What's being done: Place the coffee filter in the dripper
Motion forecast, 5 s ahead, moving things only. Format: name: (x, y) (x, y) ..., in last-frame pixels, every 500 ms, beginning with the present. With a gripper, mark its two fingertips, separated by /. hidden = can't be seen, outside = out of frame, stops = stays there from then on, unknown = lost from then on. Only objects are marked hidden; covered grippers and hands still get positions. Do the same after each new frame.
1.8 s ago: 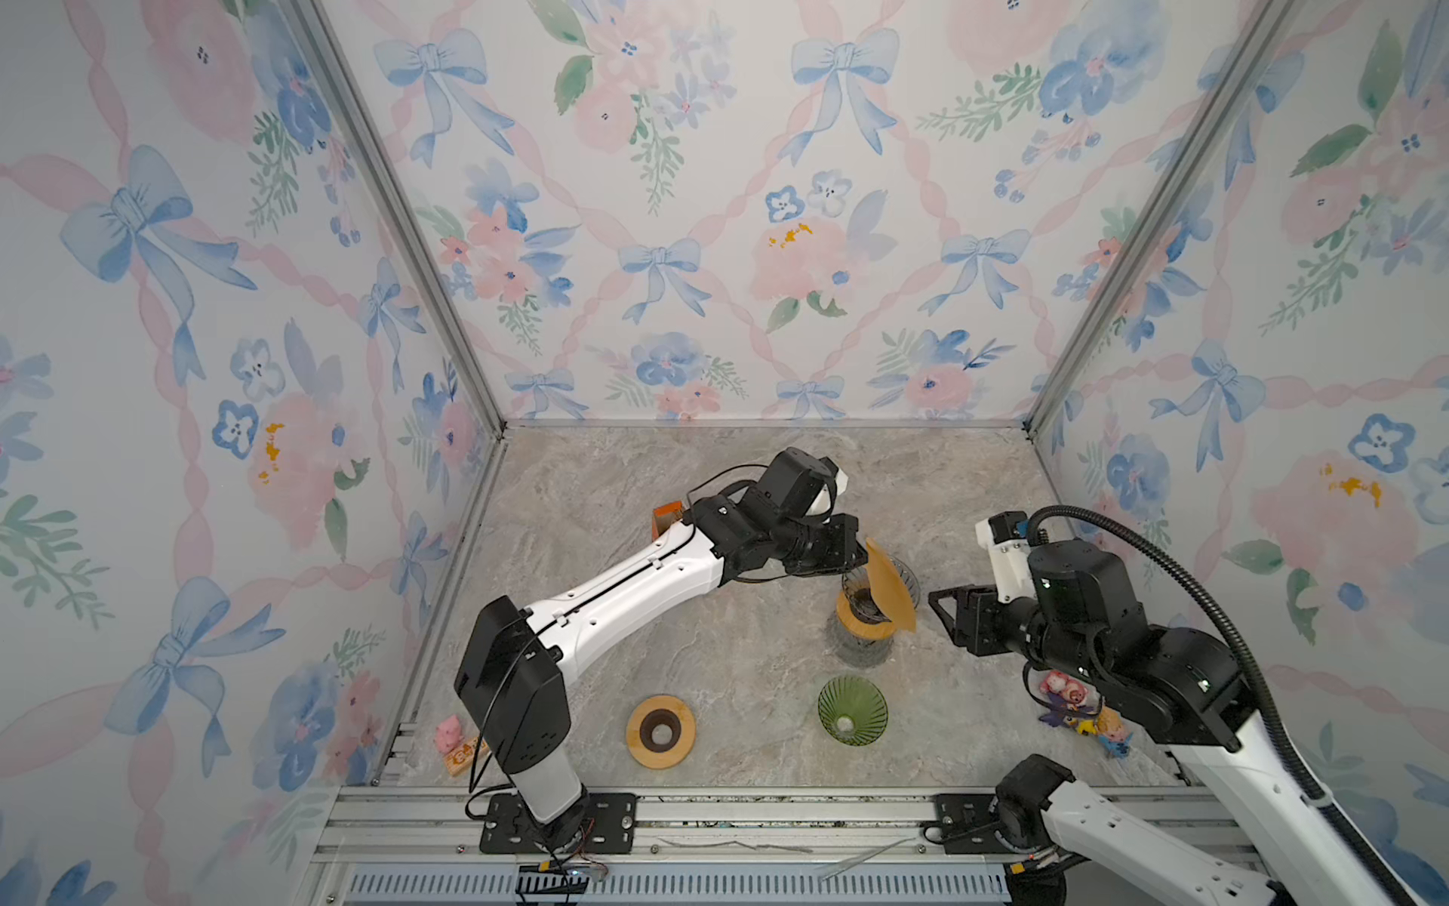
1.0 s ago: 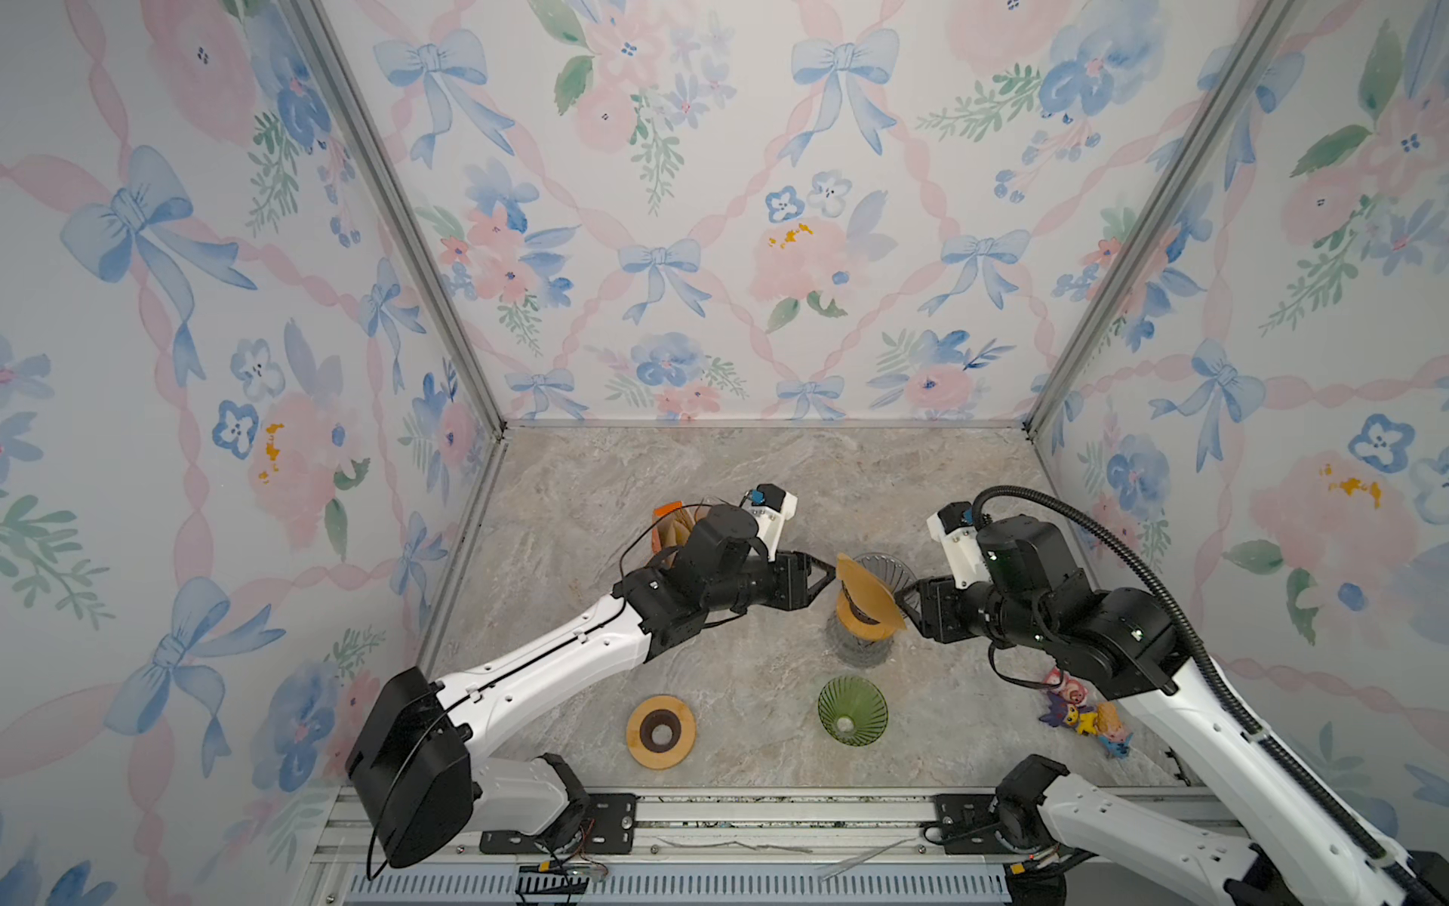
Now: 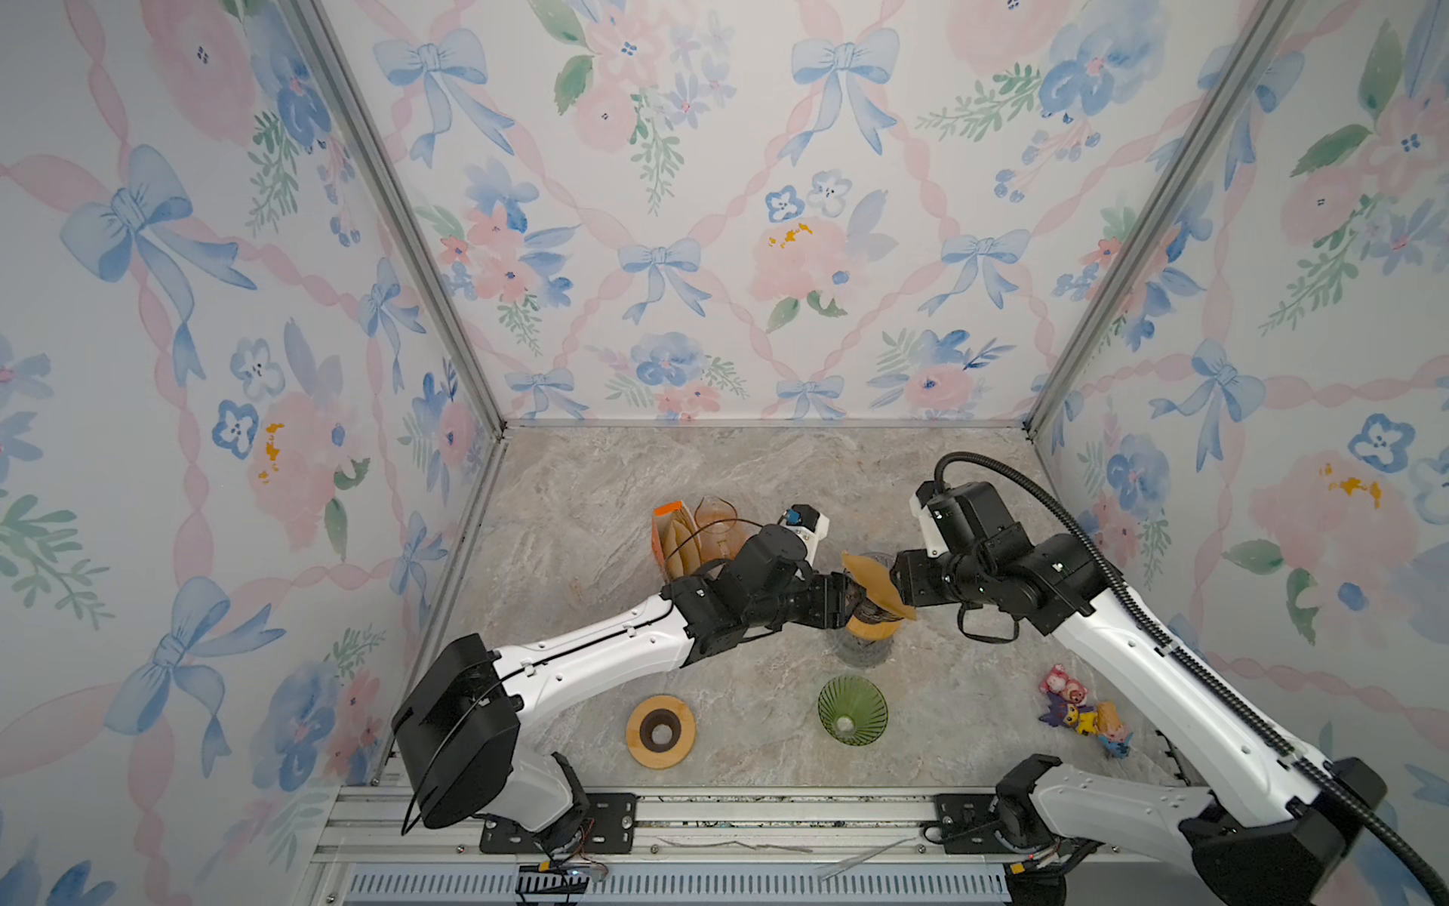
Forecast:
robot's left gripper: (831, 587)/(864, 592) (831, 578)/(868, 586) (803, 570)/(854, 590) (796, 561)/(847, 586) (797, 558)/(844, 589) (813, 555)/(859, 583) stops
robot's right gripper: (892, 575)/(926, 572) (906, 575)/(937, 573) (890, 577)/(904, 573) (877, 574)/(889, 571) (875, 580)/(886, 579) (880, 586)/(893, 583) (871, 592)/(893, 586) (863, 589)/(886, 582) (859, 594)/(881, 588) (859, 598)/(877, 593) (867, 586)/(884, 581)

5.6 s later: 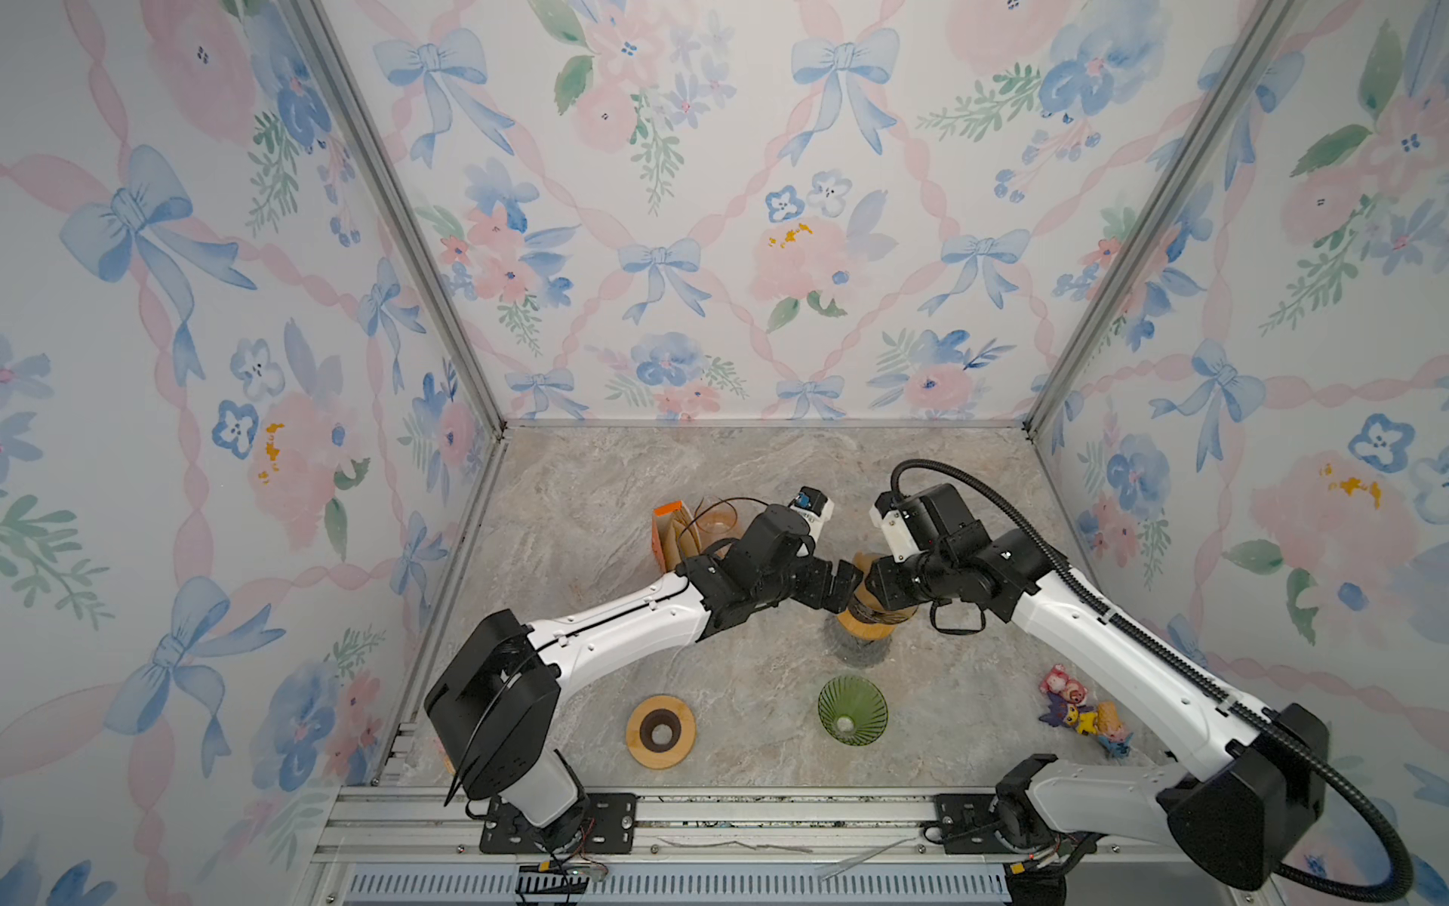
robot's right gripper: (867, 584)/(886, 580) (864, 592)/(883, 588) (864, 589)/(884, 585) (866, 585)/(887, 581) (865, 595)/(886, 591) (874, 584)/(894, 580) (887, 560)/(909, 557) (873, 578)/(891, 575) (866, 587)/(885, 584) (862, 582)/(881, 579) (855, 586)/(874, 583)

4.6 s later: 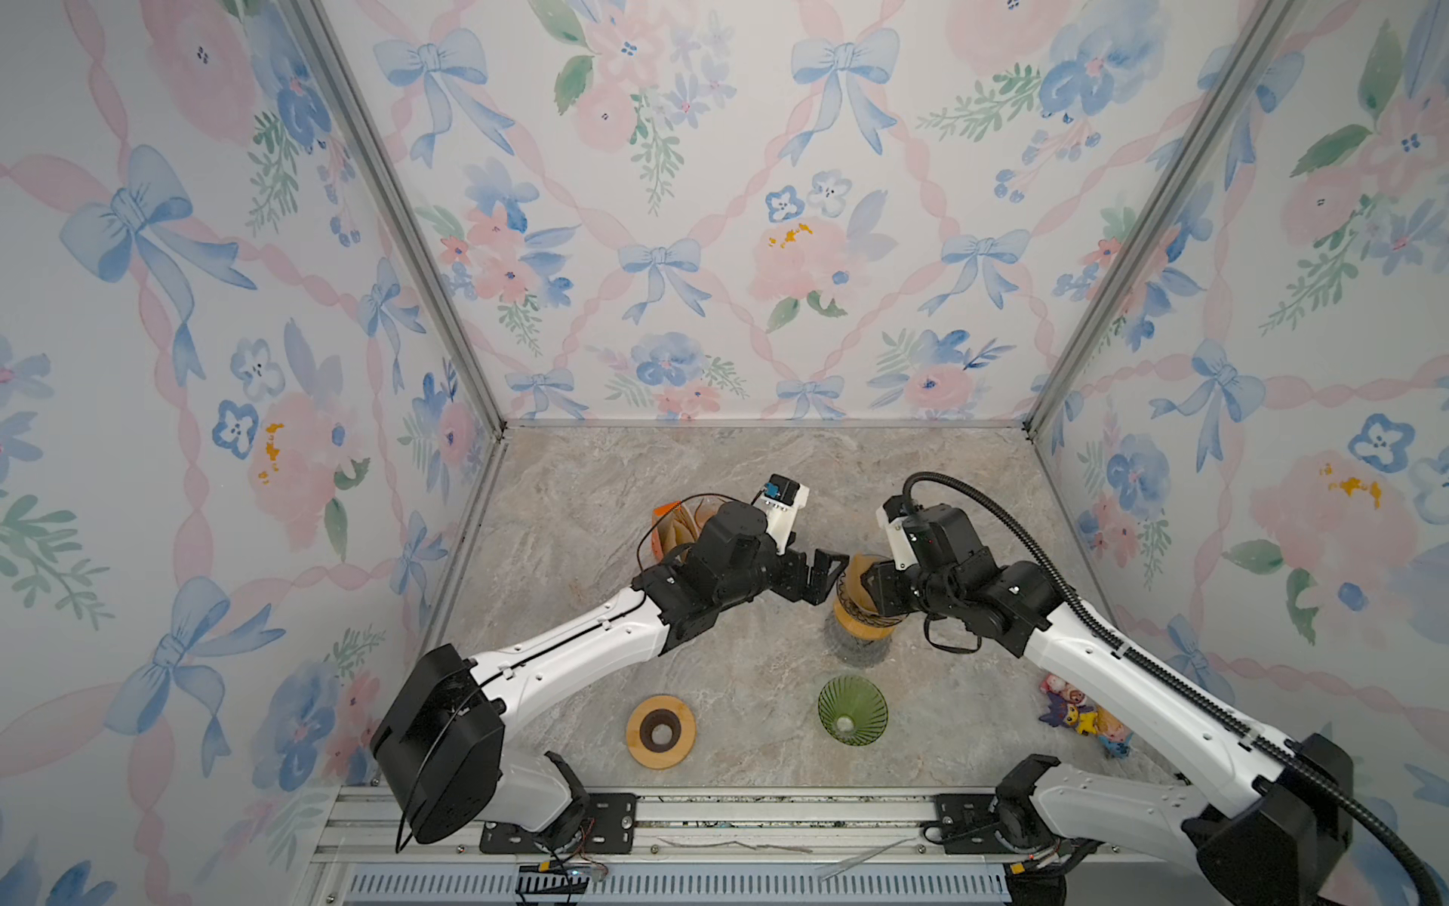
robot's left gripper: (798, 537)/(846, 559) (798, 546)/(846, 572) (804, 547)/(852, 573) (816, 558)/(865, 581) (812, 575)/(862, 591) (807, 576)/(859, 587) stops
robot's right gripper: (861, 581)/(880, 577) (853, 591)/(873, 588) (858, 586)/(877, 582) (882, 571)/(916, 566) (886, 588)/(932, 587) stops

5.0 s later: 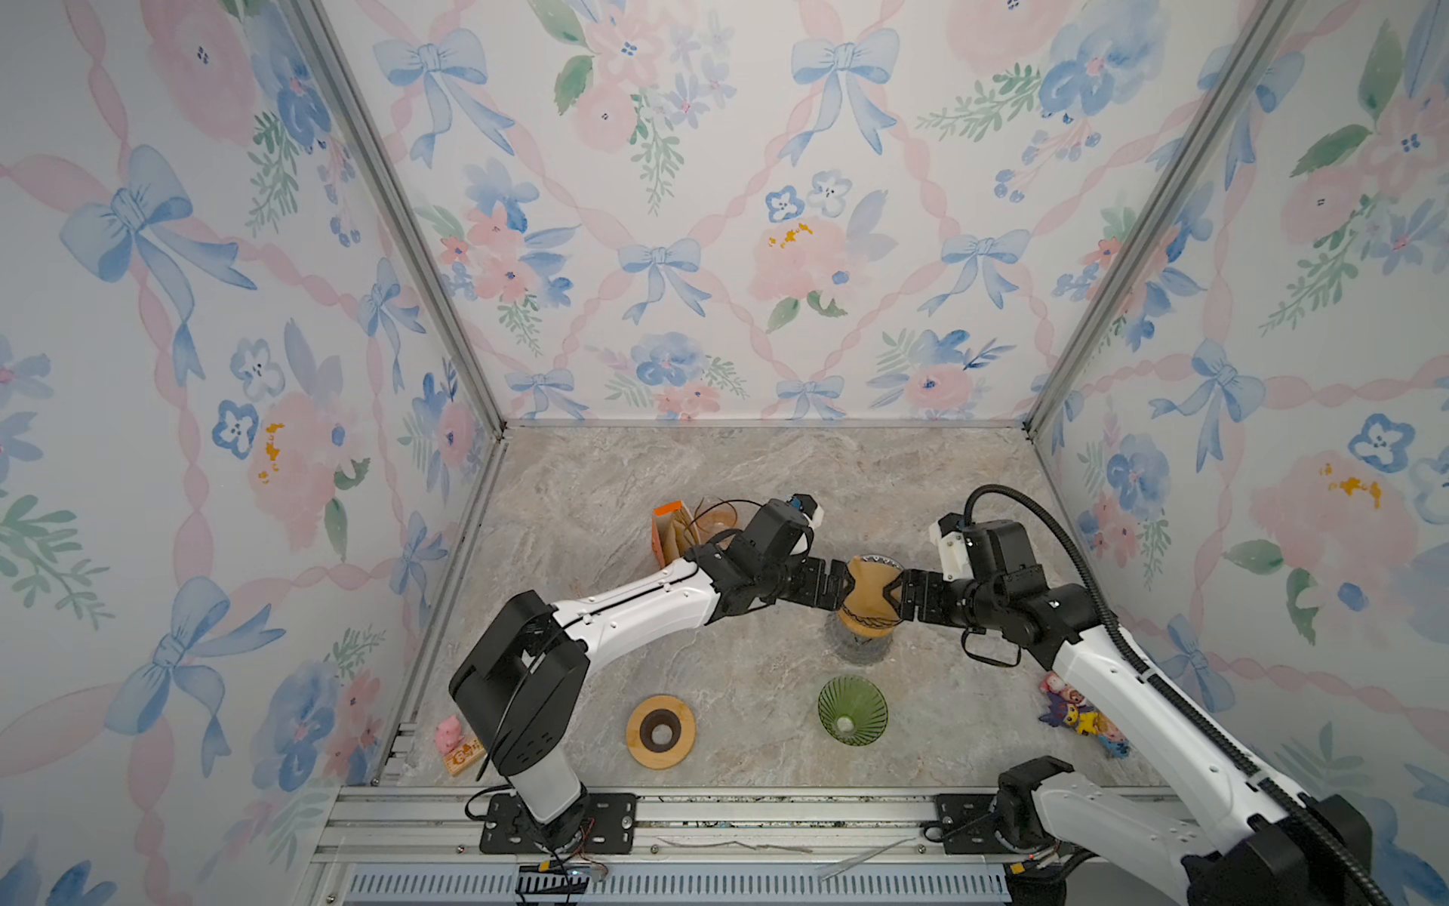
robot's right gripper: (885, 592)/(928, 598) (882, 584)/(907, 587) (886, 585)/(894, 586) (885, 585)/(892, 586) (887, 572)/(909, 575) stops

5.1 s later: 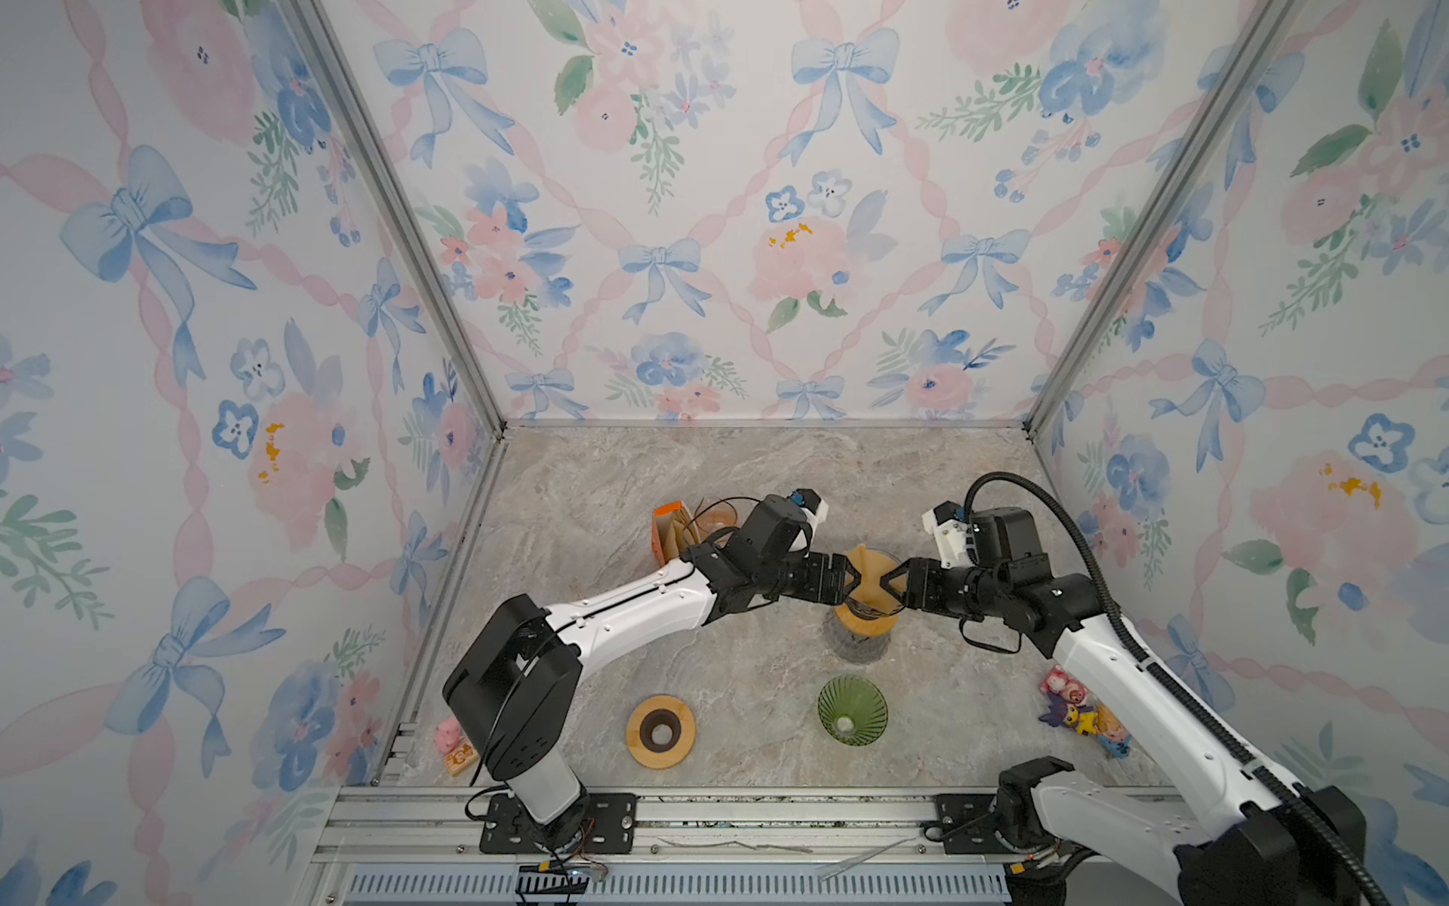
robot's left gripper: (817, 569)/(859, 576) (811, 564)/(852, 570) (811, 566)/(855, 572) (791, 543)/(837, 556) (725, 515)/(774, 519) (725, 482)/(773, 483) (722, 516)/(764, 514) (718, 532)/(753, 528) (719, 546)/(746, 543) (731, 534)/(746, 532) (738, 540)/(748, 540)
robot's right gripper: (880, 582)/(904, 587) (884, 589)/(914, 592) (885, 584)/(913, 587) (896, 579)/(928, 577) (891, 572)/(943, 562) stops

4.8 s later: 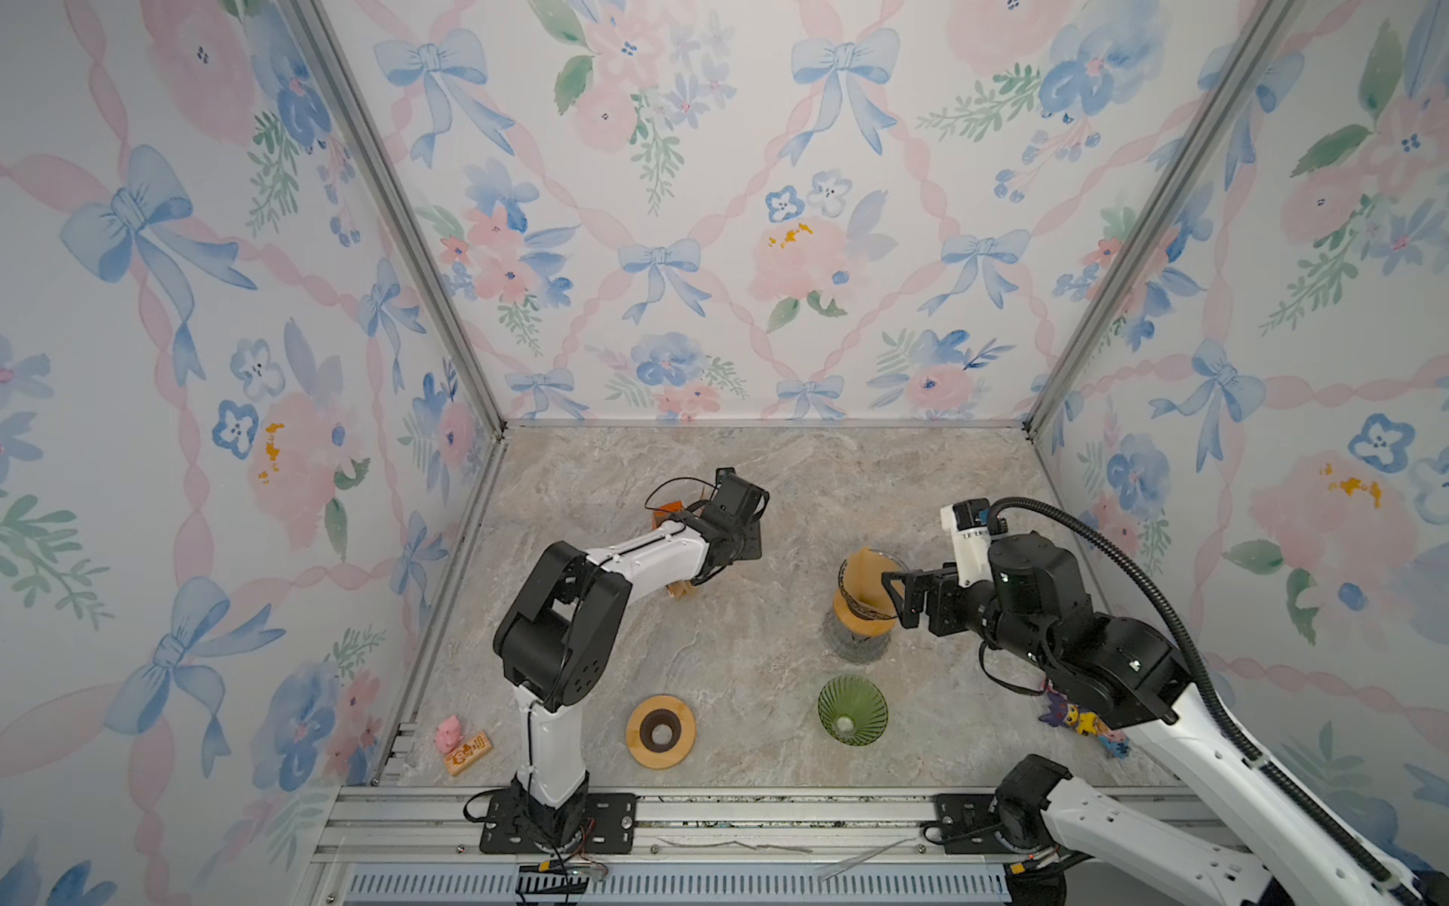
robot's left gripper: (734, 535)/(746, 534) (739, 544)/(745, 544) (736, 533)/(754, 532) (735, 528)/(751, 525) (732, 529)/(750, 525) (731, 529)/(743, 527) (726, 533)/(732, 532) (714, 550)/(720, 549) (723, 595)/(729, 596) (721, 634)/(726, 636) (715, 625)/(742, 632)

